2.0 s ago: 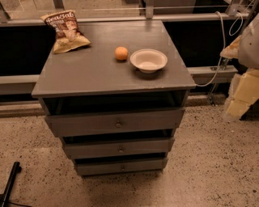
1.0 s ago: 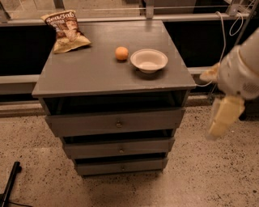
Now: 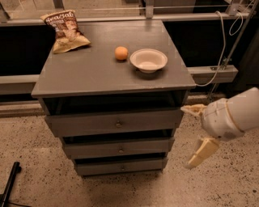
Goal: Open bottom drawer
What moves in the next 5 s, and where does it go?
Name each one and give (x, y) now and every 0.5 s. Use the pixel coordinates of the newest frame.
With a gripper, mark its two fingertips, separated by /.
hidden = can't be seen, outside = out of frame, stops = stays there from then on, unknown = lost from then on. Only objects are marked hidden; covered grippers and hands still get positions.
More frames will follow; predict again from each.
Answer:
robot gripper with yellow fingers: (181, 108)/(187, 167) (162, 125)/(170, 185) (150, 131)/(161, 187) (144, 137)/(155, 188) (137, 150)/(147, 194) (136, 154)/(146, 198) (148, 156)/(158, 196) (152, 157)/(161, 194) (152, 158)/(161, 194) (152, 160)/(161, 194) (157, 162)/(163, 196)

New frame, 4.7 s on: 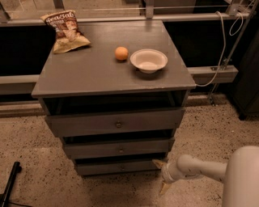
robot gripper with yellow fingers: (153, 161)/(160, 194) (160, 163)/(164, 197) (157, 163)/(162, 196) (150, 160)/(156, 193) (146, 158)/(151, 190) (143, 155)/(147, 186) (143, 155)/(144, 180) (143, 156)/(143, 175) (145, 157)/(144, 177) (146, 161)/(147, 173) (147, 163)/(147, 173)

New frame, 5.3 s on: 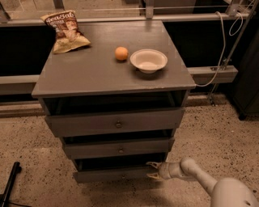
grey wooden drawer with round knob: (122, 170) (122, 170) (122, 169) (122, 169) (122, 169) (122, 170) (122, 174) stops
robot gripper with yellow fingers: (146, 163)/(147, 175) (147, 161)/(150, 187) (145, 159)/(150, 190) (143, 158)/(148, 187) (140, 161)/(145, 183) (140, 163)/(143, 177) (141, 172)/(143, 181) (142, 175)/(144, 185) (142, 174)/(144, 184) (142, 164)/(150, 193) (142, 164)/(152, 197)

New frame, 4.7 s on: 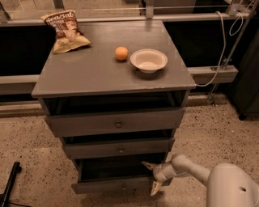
grey wooden drawer with round knob: (122, 175) (122, 175) (122, 175) (122, 177) (123, 182) (123, 183) stops
robot gripper with yellow fingers: (142, 163)/(152, 195) (142, 165)/(151, 197) (142, 171)/(149, 195) (142, 179)/(146, 194) (142, 190)/(147, 202) (144, 192)/(150, 204) (146, 194)/(153, 205) (143, 187)/(144, 192) (139, 182)/(140, 184) (136, 182)/(137, 185) (132, 183)/(133, 186)

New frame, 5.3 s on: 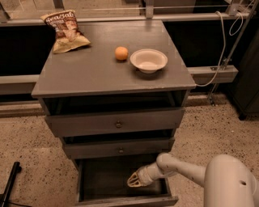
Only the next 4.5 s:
robot gripper with yellow fingers: (127, 183)/(129, 186) (126, 182)/(127, 185) (126, 183)/(127, 185) (123, 187)/(124, 189) (120, 191)/(121, 194) (118, 195)/(119, 198) (120, 200)/(121, 203) (122, 203)/(123, 205) (127, 200)/(128, 203) (131, 199)/(132, 202)

